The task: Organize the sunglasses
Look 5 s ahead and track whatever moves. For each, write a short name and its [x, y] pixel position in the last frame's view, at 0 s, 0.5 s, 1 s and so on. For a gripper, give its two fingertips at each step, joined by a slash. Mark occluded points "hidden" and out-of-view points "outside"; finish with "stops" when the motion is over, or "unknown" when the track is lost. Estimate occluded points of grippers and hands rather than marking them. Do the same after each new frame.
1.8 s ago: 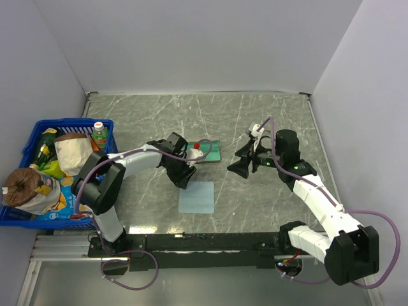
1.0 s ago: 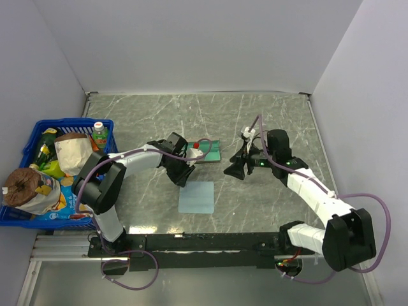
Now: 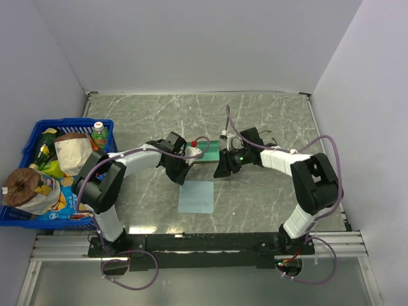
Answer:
robot's right gripper: [214, 176]/[218, 174] [211, 178]/[215, 177] [210, 179]/[214, 179] [209, 179]/[213, 179] [209, 180]/[213, 179] [210, 180]/[214, 179] [210, 180]/[215, 179] [211, 180]/[215, 179] [209, 181]/[213, 181] [209, 183]/[211, 182] [211, 183]/[211, 183]

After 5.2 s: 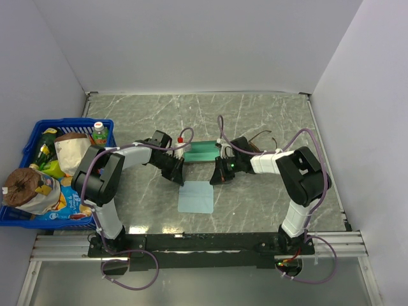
light blue cleaning cloth: [196, 197] [198, 195] [198, 189] [199, 187] [199, 188] [199, 189] [200, 190] [200, 191] stops
robot's left gripper: [183, 184]/[183, 185] [184, 183]/[184, 184] [186, 176]/[186, 176] [185, 175]/[186, 175] [187, 176]/[187, 176] [186, 178]/[187, 178] [186, 181]/[186, 181] [186, 182]/[186, 183] [187, 183]/[187, 184] [187, 186]/[187, 186] [187, 188]/[187, 188]
robot's right gripper: [210, 183]/[210, 183] [211, 180]/[211, 180] [211, 174]/[211, 174] [213, 172]/[213, 172] [212, 173]/[212, 173] [212, 176]/[212, 176] [214, 179]/[214, 179] [215, 182]/[215, 182] [212, 183]/[212, 183] [212, 184]/[212, 184] [211, 188]/[211, 188]

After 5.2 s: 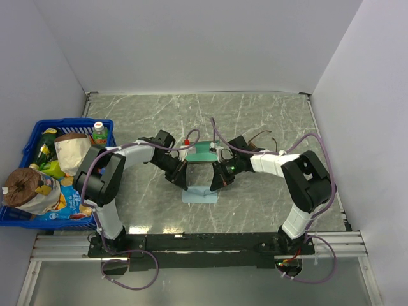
robot's left gripper: [187, 189]/[187, 189] [187, 191]/[187, 191] [187, 192]/[187, 192] [187, 193]/[187, 193] [187, 193]/[188, 193] [187, 193]/[188, 194] [187, 192]/[188, 194] [184, 184]/[189, 189] [183, 181]/[188, 186] [184, 183]/[188, 187] [183, 187]/[187, 189]
robot's right gripper: [211, 189]/[211, 189] [211, 190]/[211, 190] [211, 193]/[211, 193] [211, 193]/[211, 193] [211, 193]/[211, 193] [210, 194]/[212, 193] [210, 194]/[212, 193] [211, 189]/[215, 185] [215, 181]/[220, 179] stops

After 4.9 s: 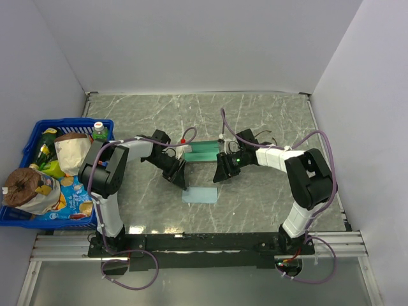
robot's right gripper: [214, 181]/[219, 179] [214, 181]/[218, 180] [213, 183]/[218, 181] [213, 183]/[217, 182] [212, 183]/[216, 182] [212, 184]/[216, 183] [212, 186]/[215, 185] [213, 187]/[215, 186] [213, 188]/[215, 187] [214, 188]/[214, 188] [211, 187]/[211, 187]

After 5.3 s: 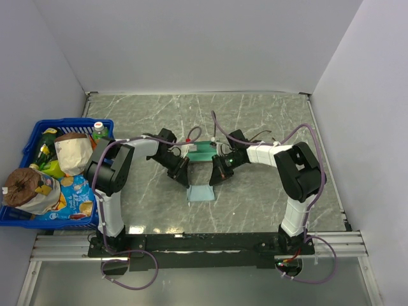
light blue cleaning cloth: [201, 193] [201, 187] [202, 181] [202, 174] [203, 169] [202, 163] [203, 161] [203, 160] stops
robot's left gripper: [189, 187]/[189, 187] [192, 180]/[192, 180] [193, 176]/[193, 176] [195, 168]/[195, 168] [195, 163]/[195, 163] [194, 161]/[195, 161] [193, 156]/[193, 156] [192, 155]/[193, 155] [191, 153]/[192, 153] stops
robot's right gripper: [210, 185]/[210, 185] [208, 179]/[208, 179] [208, 172]/[208, 172] [208, 168]/[208, 168] [209, 163]/[209, 163] [209, 156]/[209, 156] [211, 154]/[211, 154] [212, 152]/[212, 152] [213, 152]/[213, 152] [211, 149]/[211, 149] [211, 148]/[211, 148]

